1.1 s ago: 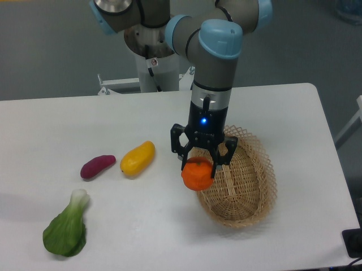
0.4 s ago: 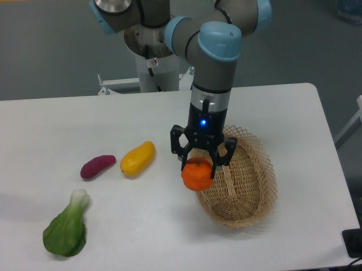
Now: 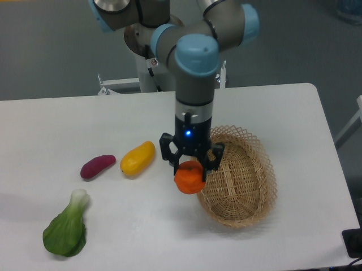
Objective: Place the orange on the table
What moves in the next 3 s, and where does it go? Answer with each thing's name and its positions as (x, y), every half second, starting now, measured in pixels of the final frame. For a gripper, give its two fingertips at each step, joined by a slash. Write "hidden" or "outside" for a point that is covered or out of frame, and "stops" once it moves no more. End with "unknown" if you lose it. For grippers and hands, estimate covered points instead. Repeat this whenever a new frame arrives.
orange: (189, 177) (163, 199) (151, 212) stops
gripper: (202, 178)/(185, 174) (170, 199)/(154, 196) (159, 211)/(143, 210) (157, 212)/(140, 210) (165, 212)/(136, 209) (168, 217)/(137, 212) (187, 206)/(154, 198)

